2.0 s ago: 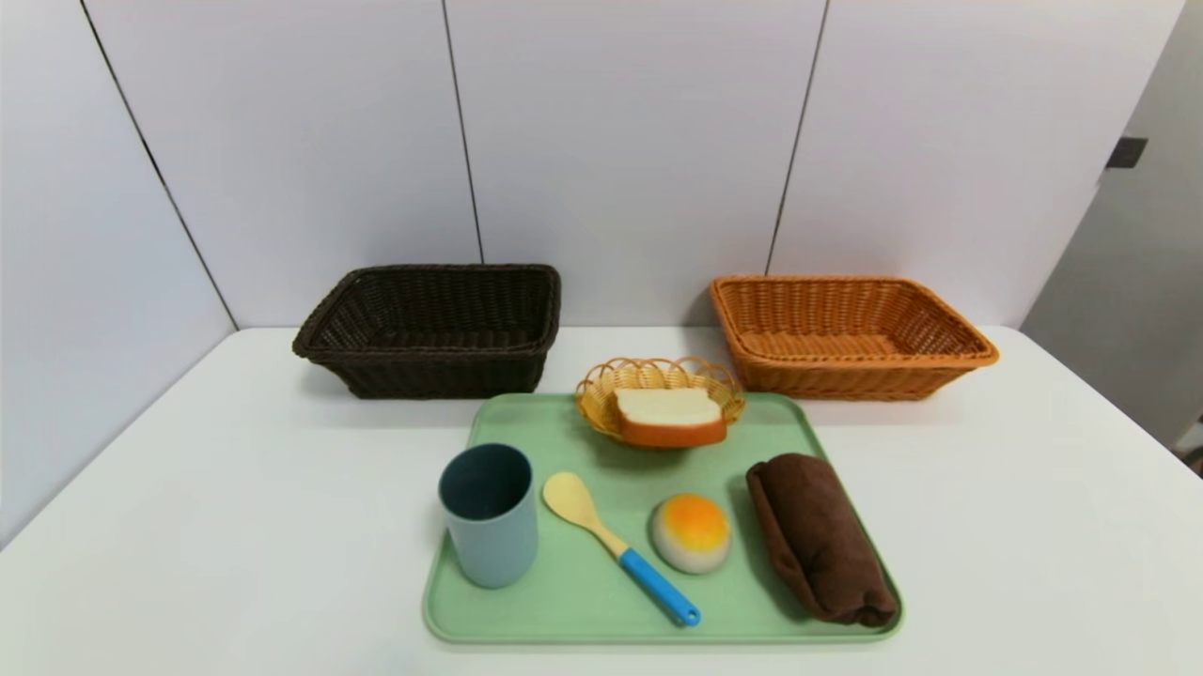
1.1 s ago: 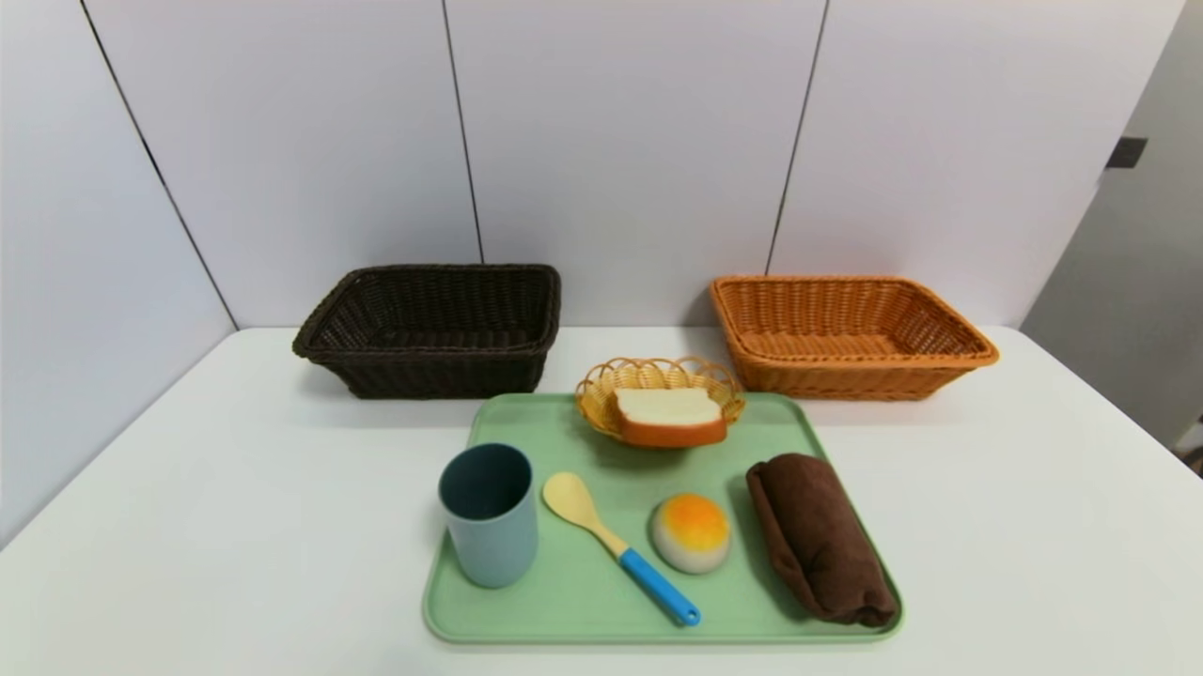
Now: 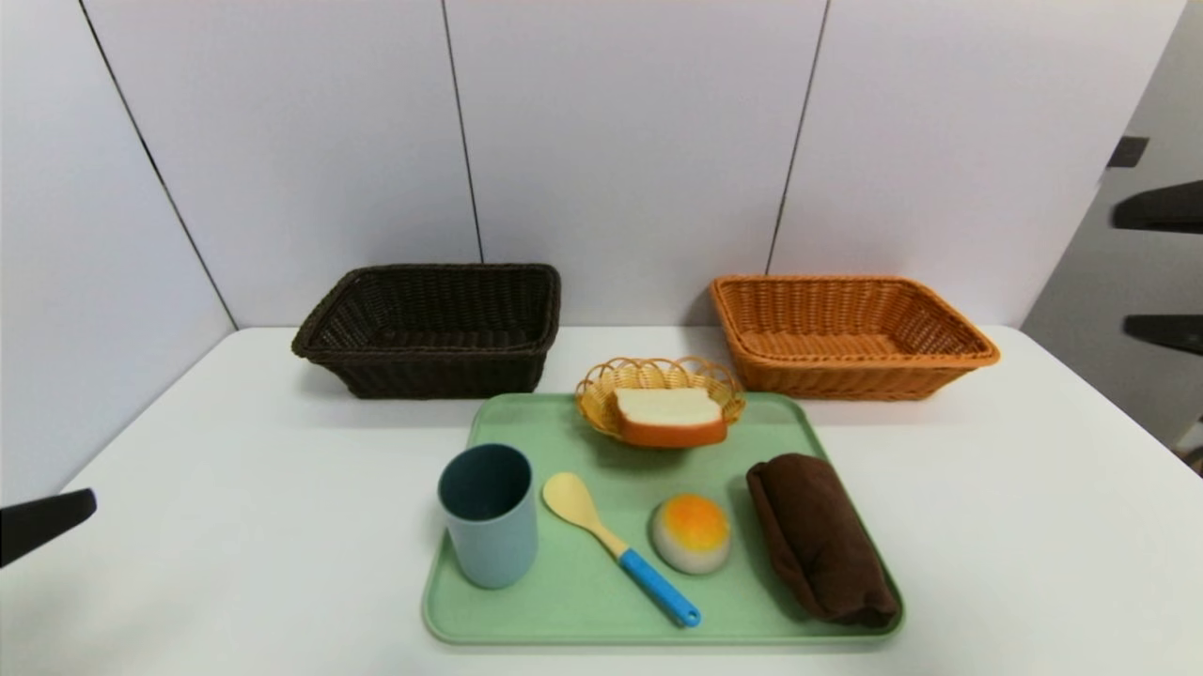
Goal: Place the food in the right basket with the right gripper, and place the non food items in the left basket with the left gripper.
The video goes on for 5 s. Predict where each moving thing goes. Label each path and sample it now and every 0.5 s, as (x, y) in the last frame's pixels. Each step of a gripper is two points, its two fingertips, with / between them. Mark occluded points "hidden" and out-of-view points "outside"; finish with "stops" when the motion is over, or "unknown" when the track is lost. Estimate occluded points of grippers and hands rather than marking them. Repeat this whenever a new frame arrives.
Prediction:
bread slice: (669, 417) (669, 417) (669, 417) (669, 417) (669, 417) (669, 417) (669, 417) (669, 417) (668, 411) (684, 365) (724, 283)
left gripper: (94, 499)/(38, 505) (234, 394)/(197, 395) (389, 340)/(357, 342) (386, 350)/(353, 351) (383, 360)/(349, 361) (377, 373)/(343, 371) (372, 382)/(341, 378) (372, 387)/(342, 382) (374, 387)/(344, 382) (372, 375)/(341, 372) (368, 353)/(335, 354)
right gripper: (1113, 216)/(1124, 327) (813, 176)/(840, 333) (742, 285)/(776, 422) (735, 305)/(757, 437) (728, 325)/(737, 451) (708, 344)/(713, 463) (694, 344)/(695, 458) (684, 352)/(685, 451) (681, 375)/(684, 435) (699, 354)/(705, 382) (744, 267)/(749, 298)

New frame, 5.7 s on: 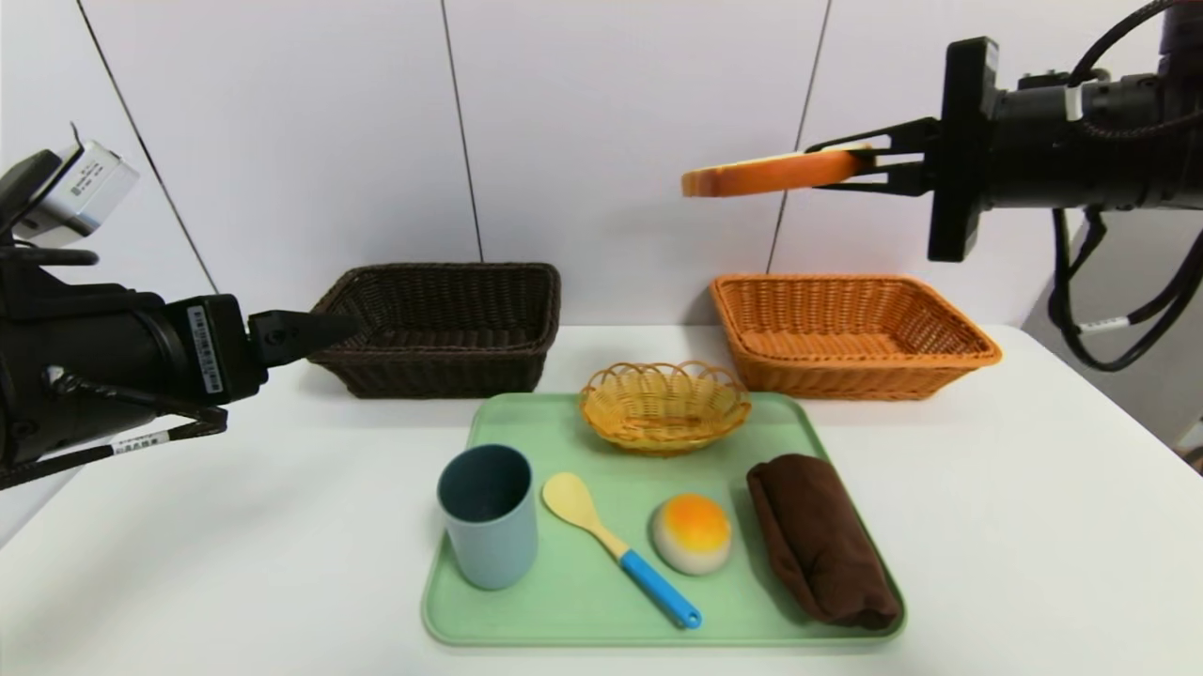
bread slice: (778, 173) (809, 230) (840, 287) (838, 306) (820, 317) (820, 320) (821, 322) (821, 326) (815, 337) stops
left gripper: (363, 325)/(327, 329) (362, 340)/(317, 341) (361, 355)/(306, 353) (366, 360)/(311, 357) (378, 374)/(329, 370) (384, 375)/(337, 371) (389, 376)/(346, 372) (395, 385)/(353, 382) (395, 504)/(343, 501) (411, 571)/(330, 522) (440, 601)/(361, 528)
right gripper: (803, 152)/(808, 186) (827, 210)/(832, 238) (851, 269)/(855, 291) (851, 285)/(853, 307) (838, 295)/(840, 315) (835, 283)/(840, 319) (832, 272)/(839, 323) (830, 257)/(842, 324) (846, 202)/(888, 289) (873, 133)/(945, 191) (893, 103)/(976, 139)

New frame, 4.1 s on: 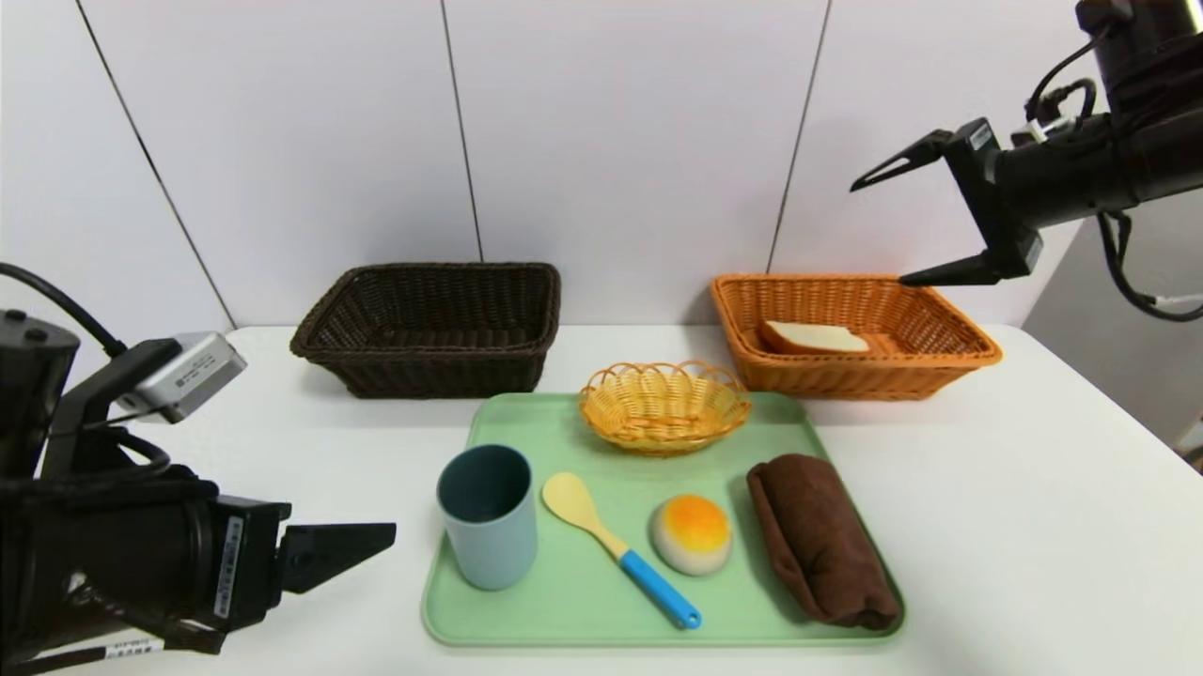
left gripper: (395, 535)/(340, 533) (417, 582)/(330, 519) (449, 607)/(372, 532) (470, 602)/(395, 528) (495, 575)/(420, 505) (516, 570)/(438, 501) (536, 575)/(454, 507) (547, 572)/(464, 505) (555, 564)/(470, 499) (556, 553)/(472, 491) (557, 541)/(472, 482)
right gripper: (850, 188)/(900, 280) (881, 117)/(958, 165) (898, 97)/(982, 130) (905, 95)/(992, 123) (900, 100)/(987, 128) (897, 108)/(983, 135) (894, 117)/(980, 143) (892, 125)/(978, 151) (890, 133)/(976, 158) (888, 143)/(975, 167) (887, 153)/(973, 177)

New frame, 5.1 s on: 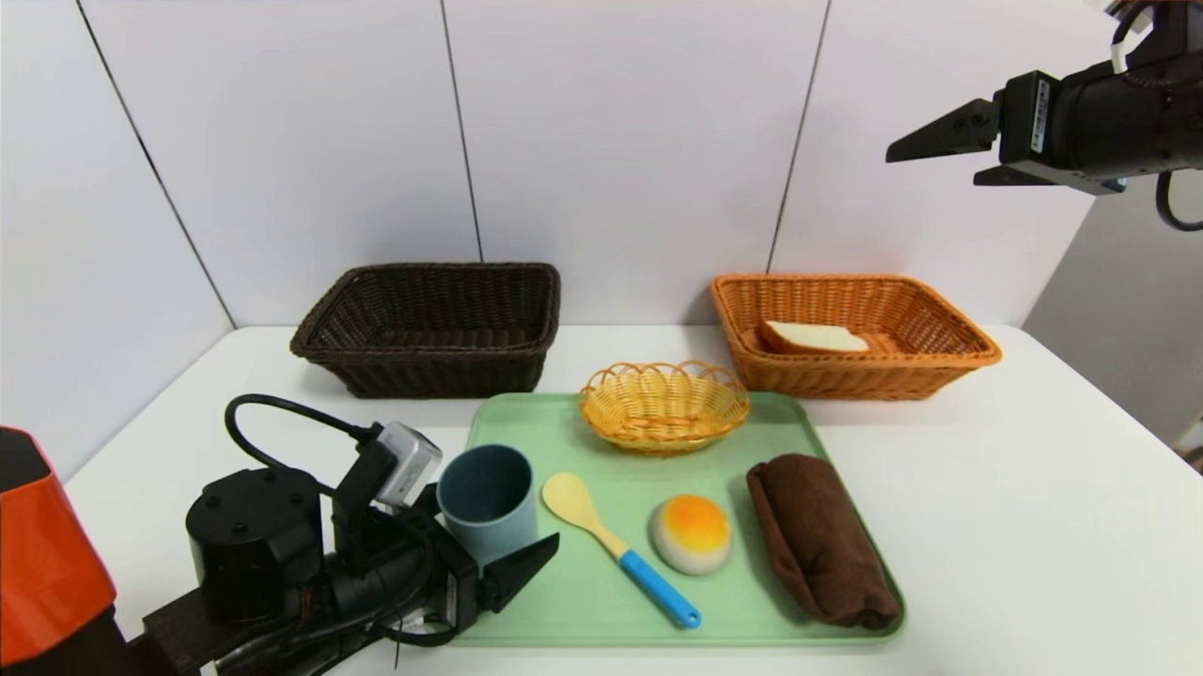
blue cup: (489, 515) (488, 504) (482, 450) (470, 332) (378, 208) (357, 234) (368, 262) (378, 281) (387, 288) (401, 296) (415, 304)
left gripper: (558, 539)/(474, 481) (552, 528)/(475, 480) (546, 473)/(472, 436) (539, 350)/(464, 329) (444, 216)/(379, 211) (413, 238)/(359, 233) (418, 264)/(368, 258) (422, 283)/(375, 276) (428, 286)/(378, 278) (425, 258)/(365, 253) (422, 231)/(353, 228)
right gripper: (885, 154)/(972, 178) (883, 158)/(969, 181) (882, 164)/(969, 186) (882, 176)/(971, 197) (880, 182)/(973, 202) (877, 185)/(971, 204) (872, 190)/(966, 209) (867, 193)/(961, 212) (861, 192)/(955, 211) stops

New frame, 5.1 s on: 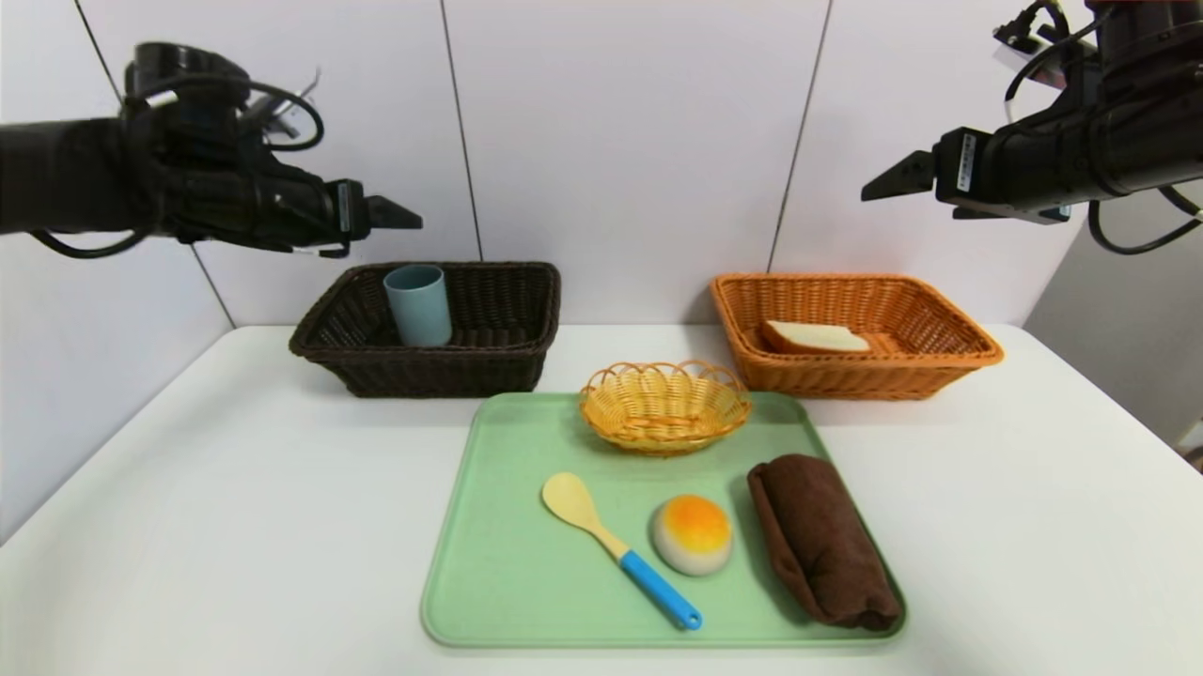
rolled brown towel: (821, 539) (821, 539) (821, 539) (821, 539) (821, 539) (821, 539) (817, 538) (816, 530) (818, 484) (707, 321) (547, 126)
left gripper: (421, 223)/(350, 222) (440, 246)/(350, 244) (386, 374)/(293, 364) (335, 469)/(242, 452) (310, 474)/(201, 453) (296, 474)/(171, 444) (289, 471)/(164, 442) (283, 469)/(158, 440) (282, 476)/(159, 444) (290, 492)/(172, 459) (295, 516)/(180, 483)
right gripper: (861, 193)/(951, 214) (864, 209)/(958, 228) (831, 333)/(943, 353) (789, 449)/(919, 474) (766, 489)/(893, 512) (759, 527)/(880, 539) (769, 534)/(861, 542) (781, 530)/(848, 536) (795, 480)/(851, 485) (683, 325)/(734, 332) (519, 135)/(564, 146)

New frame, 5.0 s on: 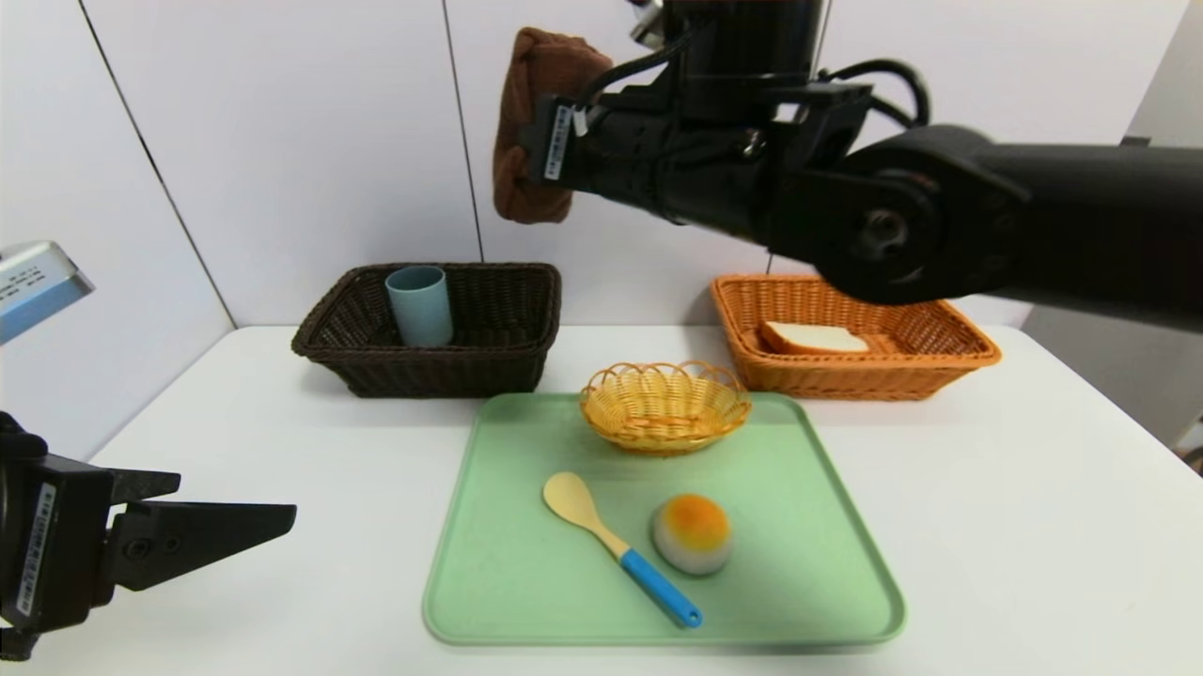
rolled brown towel: (547, 126) (529, 184) (510, 242) (507, 271) (498, 284) (498, 301) (497, 305) (496, 310) (496, 310) hidden hidden
left gripper: (295, 516)/(180, 483) (268, 540)/(159, 497) (240, 564)/(138, 511) (238, 571)/(137, 515) (232, 575)/(131, 518) (222, 586)/(126, 524) (222, 507)/(131, 469) (233, 426)/(144, 416) (402, 334)/(285, 389) (602, 380)/(472, 450) (718, 498)/(579, 520)
right gripper: (519, 135)/(564, 146) (502, 196)/(541, 201) (485, 257)/(518, 256) (482, 284)/(517, 280) (467, 291)/(518, 284) (446, 278)/(529, 273) (453, 230)/(533, 230) (472, 185)/(550, 191) (639, 206)/(728, 216) (796, 269)/(903, 325) (829, 329)/(945, 376)

